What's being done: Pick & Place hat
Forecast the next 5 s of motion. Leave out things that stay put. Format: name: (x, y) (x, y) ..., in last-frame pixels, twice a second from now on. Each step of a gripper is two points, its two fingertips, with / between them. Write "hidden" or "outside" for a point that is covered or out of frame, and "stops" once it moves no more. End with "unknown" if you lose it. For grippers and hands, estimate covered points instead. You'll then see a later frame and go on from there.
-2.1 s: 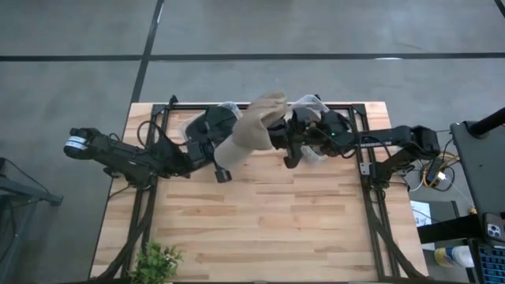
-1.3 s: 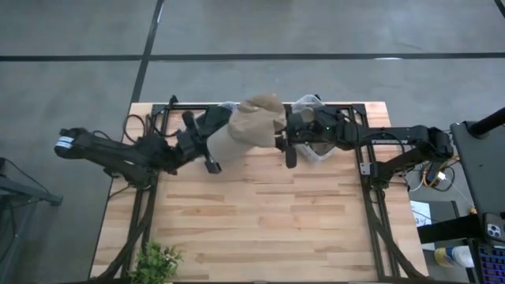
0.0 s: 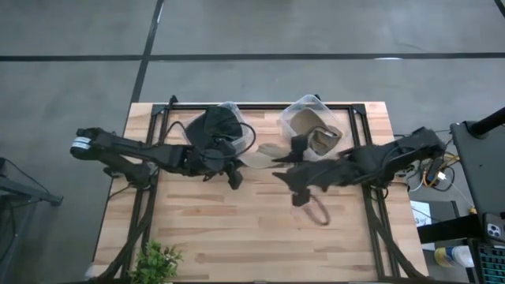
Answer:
tan baseball cap: (270, 157) (272, 158) (274, 159) (278, 168) (298, 136) (314, 115) (315, 124) (314, 130) stops
robot's right gripper: (273, 173)/(273, 162) (262, 172)/(261, 162) (265, 161)/(265, 160) (273, 159)/(273, 158) (292, 123)/(292, 123) (314, 91)/(314, 91) (311, 103)/(312, 103) (307, 113)/(307, 113) (305, 118)/(306, 117) (306, 121)/(313, 112) (300, 116)/(305, 109)

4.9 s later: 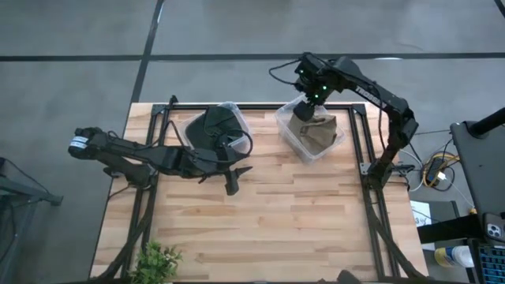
robot's left gripper: (249, 154)/(252, 165) (249, 158)/(250, 163) (251, 166)/(251, 167) (227, 165)/(227, 165) (212, 170)/(212, 170) (205, 172)/(205, 172) stops
robot's right gripper: (302, 113)/(309, 105) (300, 128)/(300, 128) (305, 149)/(305, 149) (323, 163)/(323, 163) (322, 169)/(322, 169) (323, 173)/(323, 173) (319, 177)/(319, 177) (317, 173)/(317, 173) stops

